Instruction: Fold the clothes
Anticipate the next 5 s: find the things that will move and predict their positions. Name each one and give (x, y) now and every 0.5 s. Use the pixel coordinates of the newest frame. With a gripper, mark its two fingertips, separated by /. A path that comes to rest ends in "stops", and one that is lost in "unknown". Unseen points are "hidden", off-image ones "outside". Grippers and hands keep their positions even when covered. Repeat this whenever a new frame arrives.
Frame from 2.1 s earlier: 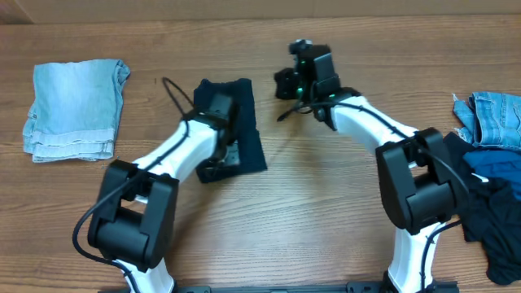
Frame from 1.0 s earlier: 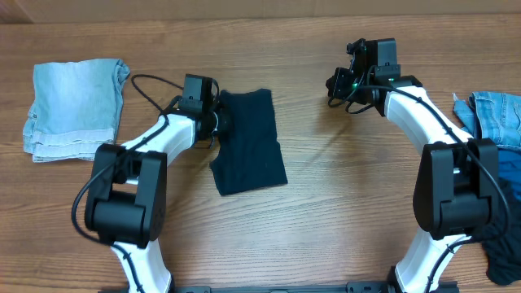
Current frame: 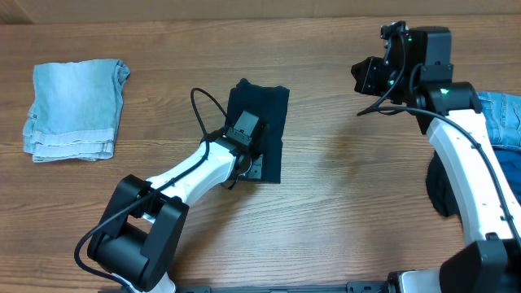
dark navy garment: (252, 133) (230, 133) (219, 131) (195, 125) (197, 125) (203, 126) (211, 131) (222, 149) (223, 147) (225, 140) (233, 140)
robot's left gripper: (244, 168)/(244, 168) (169, 123)/(176, 120) (221, 166)/(221, 166) (163, 117)/(172, 113) (242, 117)/(245, 117) (239, 99)/(241, 99) (250, 139)/(250, 139) (215, 128)/(230, 127) (195, 173)/(195, 173) (183, 143)/(189, 138) (206, 146)/(220, 124)
robot's right gripper: (354, 70)/(354, 70) (354, 79)/(355, 79) (340, 92)/(340, 92) (340, 93)/(341, 93) (343, 90)/(343, 90) (352, 88)/(352, 88) stops

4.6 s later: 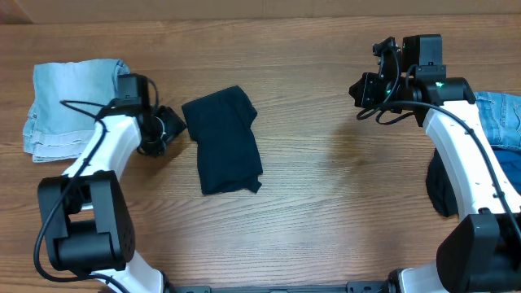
dark navy garment: (225, 140) (235, 140) (246, 140) (247, 140) (249, 139) (240, 141) (208, 134) (178, 115) (102, 77) (79, 57) (107, 44)
robot's left gripper: (168, 143)/(183, 128) (213, 146)/(226, 126) (222, 150)/(236, 134) (219, 161)/(235, 145) (227, 146)/(242, 132) (223, 146)/(224, 146) (203, 128)/(204, 128) (174, 106)/(175, 105) (86, 74)/(88, 73) (43, 45)/(44, 43) (83, 38)/(84, 36)
robot's right gripper: (352, 91)/(352, 91) (352, 91)/(352, 91) (323, 113)/(323, 113) (277, 146)/(277, 146) (276, 148)/(276, 148) (277, 152)/(277, 152) (283, 145)/(283, 145) (286, 147)/(286, 147) stops

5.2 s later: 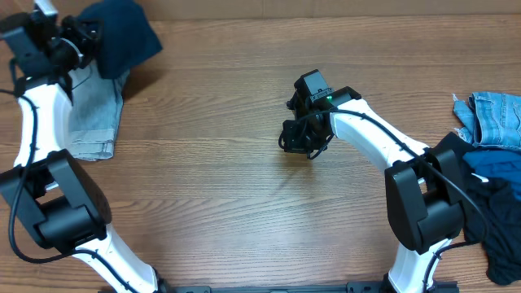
dark navy garment: (121, 37) (107, 65) (94, 90) (82, 103) (78, 106) (78, 107) (80, 104) (82, 100) (92, 99) (108, 112) (108, 116)
robot's left gripper: (100, 23)/(101, 22) (100, 59)/(102, 57) (67, 86)/(69, 84) (40, 98)/(52, 90) (56, 104)/(70, 93) (19, 128)/(35, 109) (49, 142)/(65, 123) (83, 121)/(84, 120) (106, 95)/(107, 94) (112, 122)/(126, 106) (55, 125)/(65, 104)
robot's right gripper: (288, 149)/(288, 150) (288, 149)/(288, 149) (288, 149)/(288, 149) (291, 146)/(291, 146) (275, 118)/(275, 118) (217, 118)/(217, 118) (329, 86)/(359, 102) (361, 87)/(390, 108) (361, 87)/(390, 108) (361, 87)/(390, 109) (361, 92)/(390, 115)

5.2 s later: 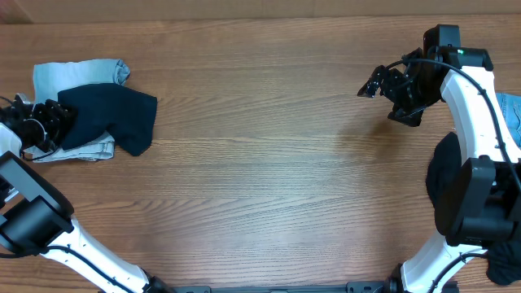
dark navy garment: (108, 116) (112, 112) (95, 102) (83, 103) (83, 107) (81, 114) (80, 117) (80, 117) (80, 117) (75, 121) (68, 125)
folded light blue jeans: (76, 110) (76, 110) (76, 110) (76, 110) (76, 110) (74, 112) (72, 114) (72, 114) (72, 114) (67, 116) (62, 119)
robot's left gripper: (70, 129)/(78, 110) (86, 106)/(86, 105) (57, 82)/(57, 81) (27, 104)/(39, 91) (75, 91)/(80, 86) (94, 128)/(99, 124) (83, 103)/(83, 103) (124, 103)/(131, 98) (86, 132)/(86, 132) (75, 134)/(75, 134) (74, 112)/(83, 105)

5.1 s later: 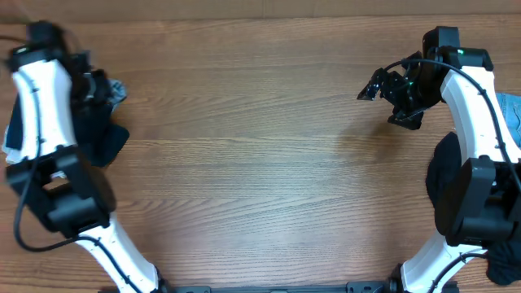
dark navy garment: (67, 126) (63, 124) (57, 126) (52, 129) stops
folded light blue jeans: (61, 120) (58, 121) (53, 124) (47, 126) stops
robot's left gripper: (105, 106)/(107, 105) (121, 110)/(121, 110) (97, 101)/(97, 101) (54, 69)/(91, 58) (19, 116)/(84, 90) (21, 116)/(85, 88) (22, 115)/(86, 88) (23, 115)/(87, 88) (23, 115)/(87, 88) (23, 113)/(86, 86) (140, 114)/(189, 123)
robot's right gripper: (360, 97)/(390, 120) (360, 95)/(390, 118) (360, 102)/(390, 125) (361, 100)/(389, 121) (388, 76)/(430, 82) (386, 79)/(427, 85) (395, 64)/(441, 67) (359, 182)/(401, 166) (350, 194)/(389, 179) stops

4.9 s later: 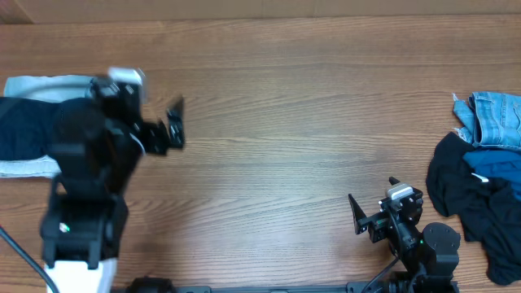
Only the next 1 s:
robot's left gripper: (126, 93)/(179, 98) (162, 172)/(205, 184) (161, 172)/(204, 183)

